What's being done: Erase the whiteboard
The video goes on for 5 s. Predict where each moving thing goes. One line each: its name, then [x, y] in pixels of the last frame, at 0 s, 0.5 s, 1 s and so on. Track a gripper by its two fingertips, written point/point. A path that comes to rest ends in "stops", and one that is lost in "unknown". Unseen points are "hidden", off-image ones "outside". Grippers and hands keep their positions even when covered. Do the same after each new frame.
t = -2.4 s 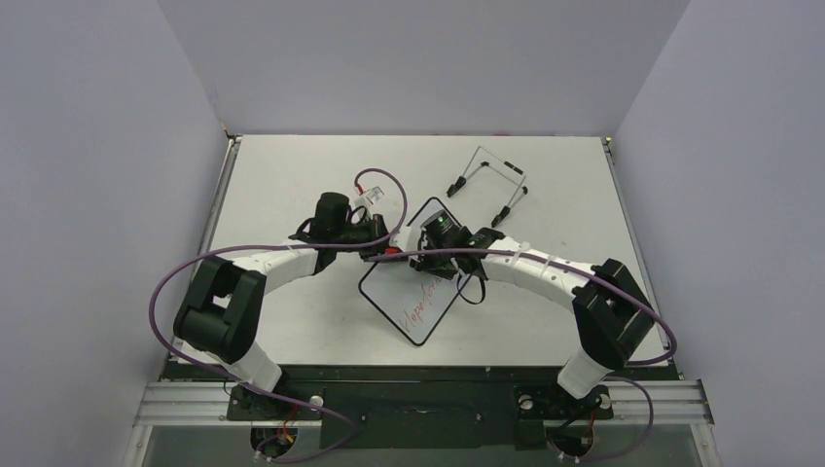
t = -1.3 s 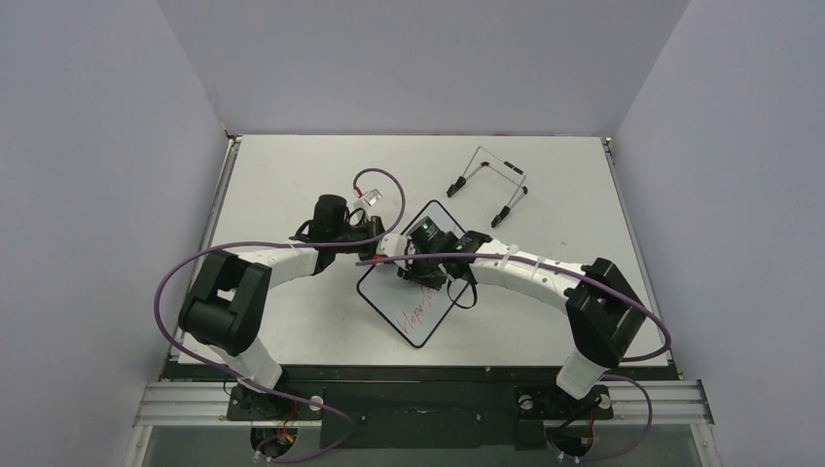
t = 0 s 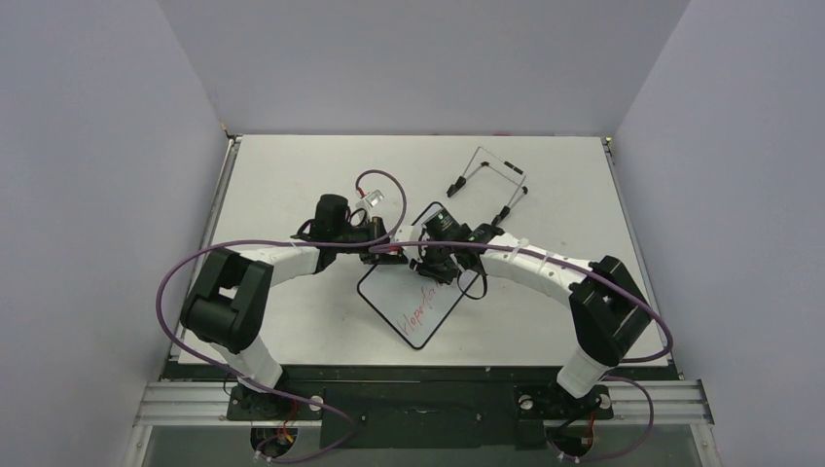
robot's right gripper: [435, 275]/[437, 267] [441, 273]/[443, 265] [437, 262]/[440, 255] [434, 276]/[436, 267] [444, 264]/[447, 256] [444, 258]/[448, 250] [435, 266]/[438, 258] [439, 255]/[443, 247] [442, 252]/[446, 245] [436, 267]/[439, 259] [437, 267]/[440, 259]

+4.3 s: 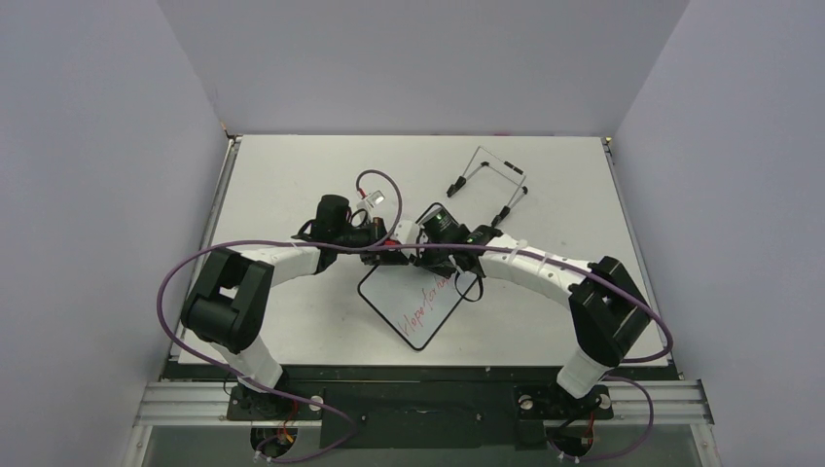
robot's right gripper: [435, 267]/[438, 259] [442, 259]/[446, 252] [440, 260]/[443, 253] [437, 270]/[439, 263] [445, 263]/[448, 255] [446, 254]/[450, 247] [443, 264]/[446, 257] [448, 262]/[451, 254] [457, 247]/[462, 241] [446, 259]/[450, 252] [449, 260]/[452, 252]

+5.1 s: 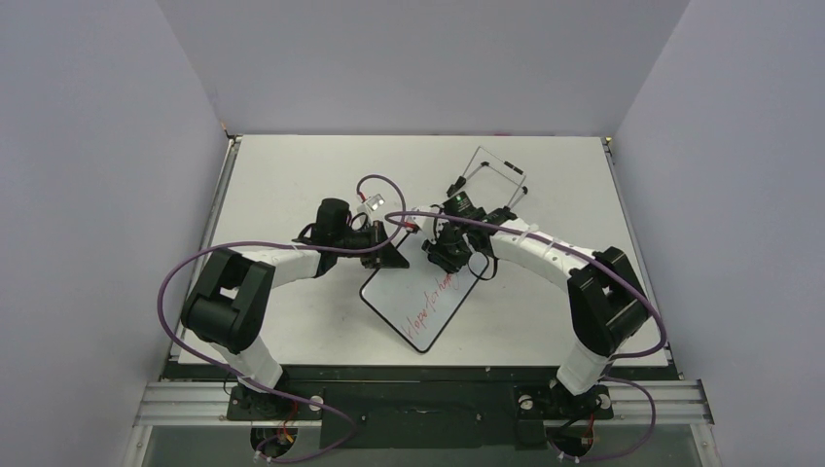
blue eraser: hidden hidden hidden hidden [458, 230] [458, 243] [462, 248] [469, 239] [474, 224] [462, 235] [470, 241]
robot's right gripper: [443, 265]/[446, 258] [457, 247]/[462, 241] [448, 253]/[453, 247] [457, 245]/[462, 239] [455, 247]/[461, 242] [463, 244]/[468, 238] [455, 249]/[460, 244] [476, 232]/[483, 228] [473, 226]/[480, 221] [463, 239]/[468, 234] [474, 248]/[480, 243]

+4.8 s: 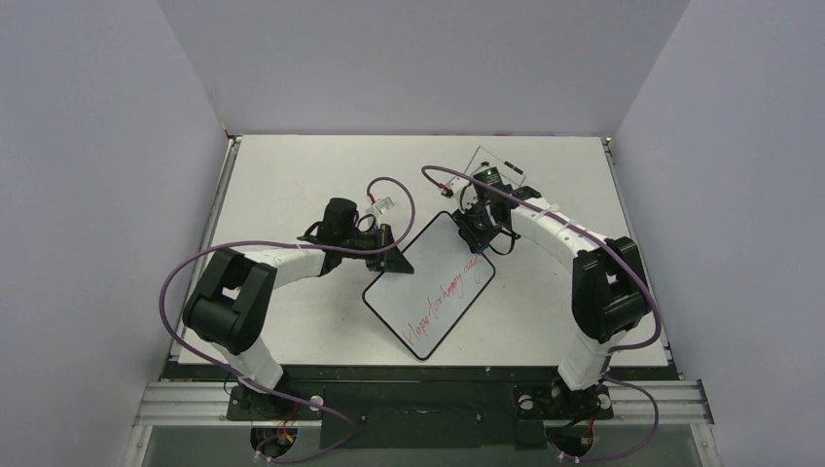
black-framed whiteboard: [429, 285] [429, 285] [429, 285] [429, 285] [429, 285] [429, 284] [429, 279] [429, 271] stops
robot's left gripper: [413, 269]/[414, 269] [412, 269]/[413, 269] [413, 269]/[414, 269] [413, 269]/[414, 269] [413, 268]/[414, 268] [413, 269]/[414, 269] [412, 268]/[413, 267] [411, 260]/[412, 260] [412, 250]/[413, 250] stops
robot's right gripper: [472, 244]/[477, 238] [467, 255]/[472, 249] [478, 241]/[484, 236] [459, 263]/[464, 257] [481, 246]/[487, 241] [468, 241]/[473, 236] [475, 251]/[480, 246] [458, 256]/[462, 249] [425, 301]/[422, 292] [418, 303]/[416, 294] [418, 313]/[414, 305]

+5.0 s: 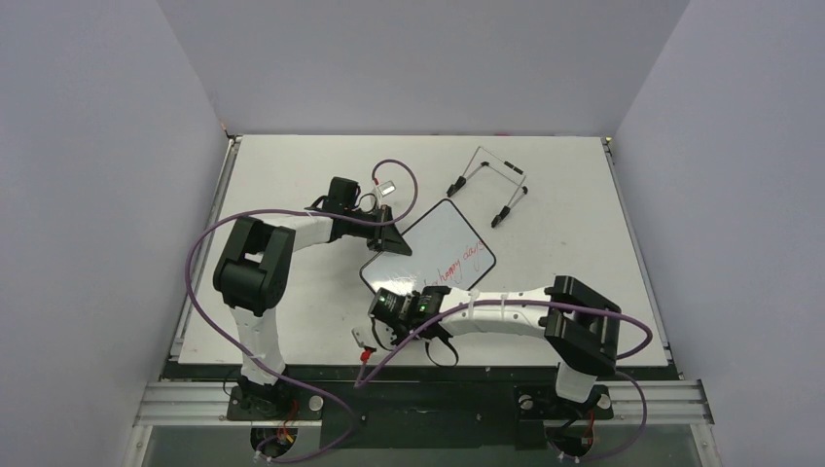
robot's right gripper: [416, 310]/[412, 302] [418, 308]/[414, 300] [413, 303]/[409, 295] [417, 313]/[412, 305] [410, 301]/[407, 292] [419, 313]/[415, 305] [422, 296]/[420, 288] [428, 319]/[424, 311] [414, 292]/[412, 283] [425, 313]/[421, 305] [429, 296]/[426, 288]

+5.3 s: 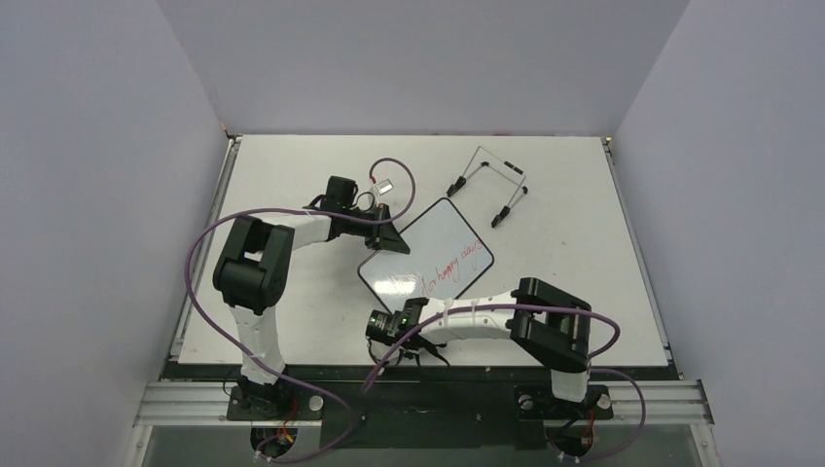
robot's right gripper: [438, 321]/[434, 314] [427, 286]/[425, 278] [440, 308]/[436, 301] [438, 285]/[436, 277] [438, 303]/[435, 295] [440, 301]/[437, 293] [434, 281]/[433, 272] [432, 294]/[430, 286] [436, 291]/[434, 283] [445, 284]/[444, 275] [442, 304]/[440, 295]

